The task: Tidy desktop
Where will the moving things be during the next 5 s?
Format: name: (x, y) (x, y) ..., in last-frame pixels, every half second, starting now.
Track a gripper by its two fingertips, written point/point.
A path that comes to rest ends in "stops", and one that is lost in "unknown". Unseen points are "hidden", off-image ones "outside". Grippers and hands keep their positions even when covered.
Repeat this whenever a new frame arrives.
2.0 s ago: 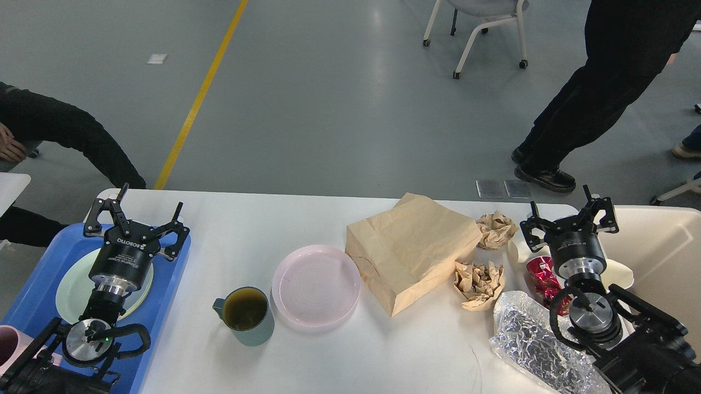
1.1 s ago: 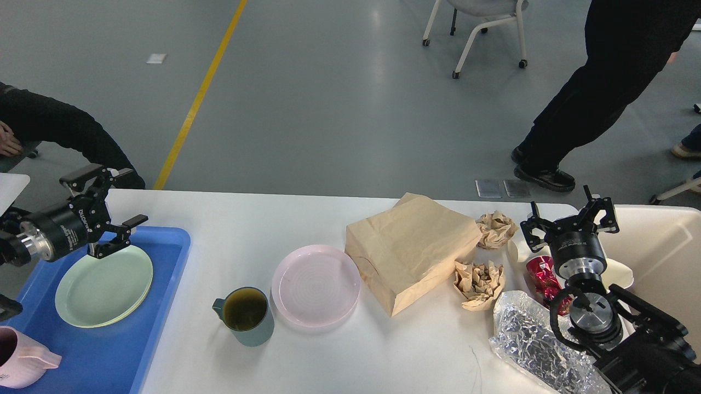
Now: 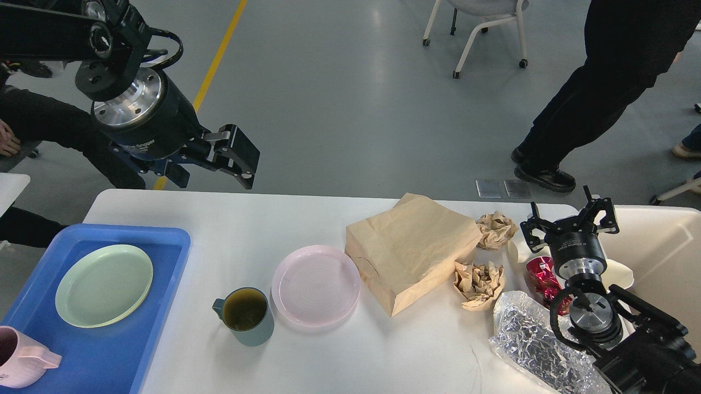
teal mug: (246, 315) (246, 315) (246, 315) (246, 315) (246, 315) (246, 315) (247, 319) (231, 301) (202, 282) (133, 301) (78, 320)
robot's left gripper: (249, 179)/(190, 177) (215, 214)/(143, 219) (201, 267)/(138, 272) (232, 308)/(185, 327) (240, 309)/(198, 327) (244, 320)/(225, 328) (229, 330)/(229, 330) (210, 310)/(210, 310) (181, 277)/(181, 277) (100, 279)/(100, 279) (51, 333)/(51, 333)

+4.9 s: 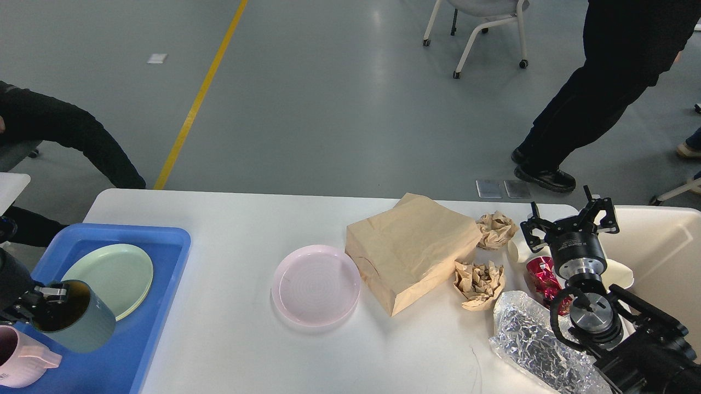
teal mug: (77, 316) (86, 338) (88, 348) (94, 353) stops
robot's left gripper: (51, 319)/(51, 319) (64, 343)/(64, 343) (67, 353)/(67, 353) (82, 356)/(52, 363) (91, 348)/(37, 366) (84, 336)/(28, 355) (158, 198)/(93, 210) (222, 193)/(157, 214) (246, 222)/(188, 241) (263, 271)/(223, 293) (288, 291)/(254, 315)

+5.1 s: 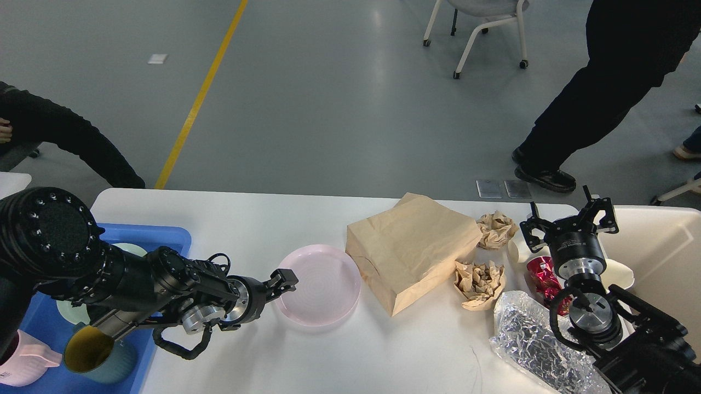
pink plate: (317, 287) (317, 287) (317, 287) (317, 287) (317, 288) (319, 294) (295, 278) (246, 248) (172, 234) (66, 254) (97, 274)
robot's left gripper: (287, 286)/(255, 311) (284, 293)/(265, 307) (281, 302)/(267, 311) (278, 302)/(266, 309) (276, 304)/(270, 308) (276, 314)/(276, 314) (247, 297)/(247, 297) (187, 262)/(187, 262) (83, 249)/(83, 249) (11, 285)/(11, 285) (44, 299)/(44, 299)

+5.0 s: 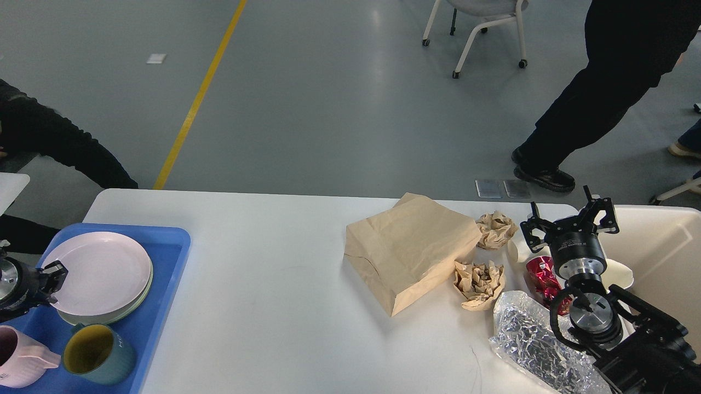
pink plate: (96, 274) (104, 278) (111, 282) stops
robot's left gripper: (43, 297)/(43, 297) (54, 300)/(50, 303) (69, 280)/(26, 311) (68, 210)/(38, 249) (141, 158)/(166, 196) (182, 192)/(220, 218) (150, 180)/(192, 205) (146, 175)/(190, 199) (162, 185)/(205, 207) (147, 186)/(194, 202) (139, 187)/(188, 201)

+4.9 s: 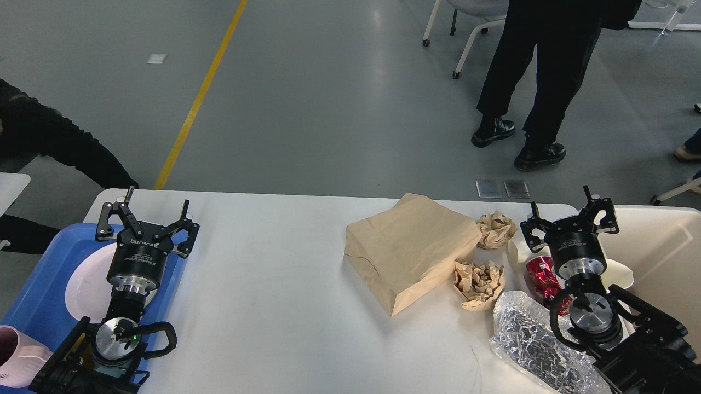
robot's right gripper: (587, 186)/(539, 200) (587, 186)/(539, 200) (586, 184)/(538, 199) (648, 170)/(594, 185) (642, 199)/(590, 213) (605, 190)/(555, 205) (605, 175)/(554, 194) (601, 152)/(561, 186) (508, 113)/(512, 156) (462, 181)/(515, 197) (477, 222)/(547, 215)

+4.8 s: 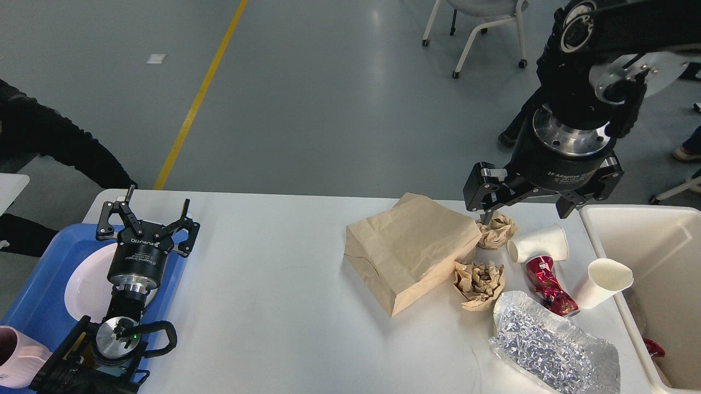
brown paper bag: (410, 251) (410, 251) (410, 251) (410, 251) (407, 253) (400, 261) (393, 269) (409, 254) (459, 210) (537, 177) (648, 185)
robot's right gripper: (482, 219)/(552, 213) (446, 220)/(513, 222) (420, 238)/(465, 266) (405, 255)/(434, 292) (388, 264)/(411, 300) (397, 288)/(397, 288) (394, 294)/(394, 294) (400, 284)/(400, 284) (471, 227)/(471, 227) (523, 207)/(523, 207) (685, 191)/(685, 191)

